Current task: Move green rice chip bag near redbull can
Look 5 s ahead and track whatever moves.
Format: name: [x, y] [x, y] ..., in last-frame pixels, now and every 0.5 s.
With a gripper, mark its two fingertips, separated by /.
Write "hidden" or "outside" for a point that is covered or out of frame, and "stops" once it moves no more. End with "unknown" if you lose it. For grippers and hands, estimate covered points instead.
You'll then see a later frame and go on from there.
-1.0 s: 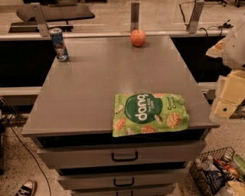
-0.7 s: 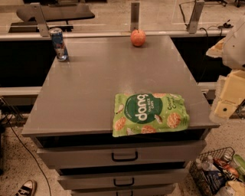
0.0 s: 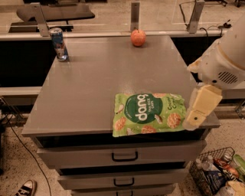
green rice chip bag: [150, 114] [150, 114] [150, 114] [150, 114] [152, 108] [155, 101] [159, 94] [163, 88] [149, 79] [126, 72] [104, 69]
robot gripper: [188, 127]/[188, 69] [171, 130]/[175, 76] [160, 133]/[167, 82] [155, 125]/[162, 89] [157, 113]/[162, 92] [160, 101]/[163, 91] [163, 95]/[166, 86] [166, 88]/[169, 80] [152, 80]/[155, 73] [129, 73]/[132, 66] [107, 70]/[110, 63]

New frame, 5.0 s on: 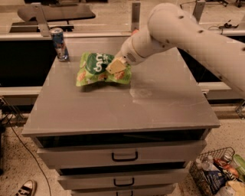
green rice chip bag: [104, 69] [99, 67] [95, 65] [96, 62] [99, 53] [100, 47] [98, 51] [94, 53] [90, 54] stops
robot gripper: [107, 70]/[110, 63] [103, 68]/[106, 62] [98, 67]/[101, 60] [99, 63]/[102, 57] [100, 54]/[103, 47] [101, 48]/[103, 42] [99, 51]/[101, 45] [95, 53]/[97, 47] [91, 54]/[93, 48] [86, 59]/[91, 47] [87, 62]/[95, 42]

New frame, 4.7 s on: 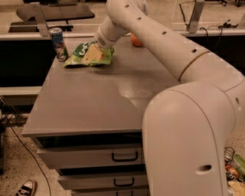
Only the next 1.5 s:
robot gripper: [83, 63]/[90, 44] [89, 62]/[98, 40] [102, 61]/[112, 38] [113, 60]/[123, 38]

